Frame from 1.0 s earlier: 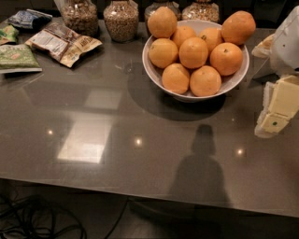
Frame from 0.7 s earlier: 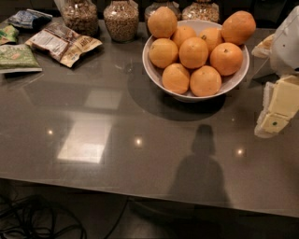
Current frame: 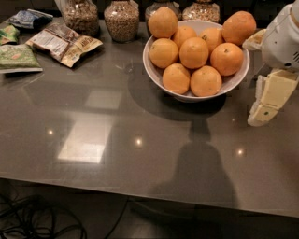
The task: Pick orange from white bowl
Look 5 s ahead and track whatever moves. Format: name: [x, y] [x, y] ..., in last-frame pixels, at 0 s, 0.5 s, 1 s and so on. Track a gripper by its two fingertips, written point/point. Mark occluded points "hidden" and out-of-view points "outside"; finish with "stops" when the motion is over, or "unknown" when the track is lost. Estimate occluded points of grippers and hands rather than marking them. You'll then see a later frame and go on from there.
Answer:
robot gripper: [243, 45]/[251, 123] [236, 37]/[245, 109] [237, 29]/[243, 99] [230, 16]/[225, 86] [217, 19]/[209, 71] [204, 25]/[196, 61] [200, 25]/[190, 61] [197, 27]/[188, 62] [195, 30]/[187, 64] [192, 35]/[185, 67] [192, 35]/[185, 67]

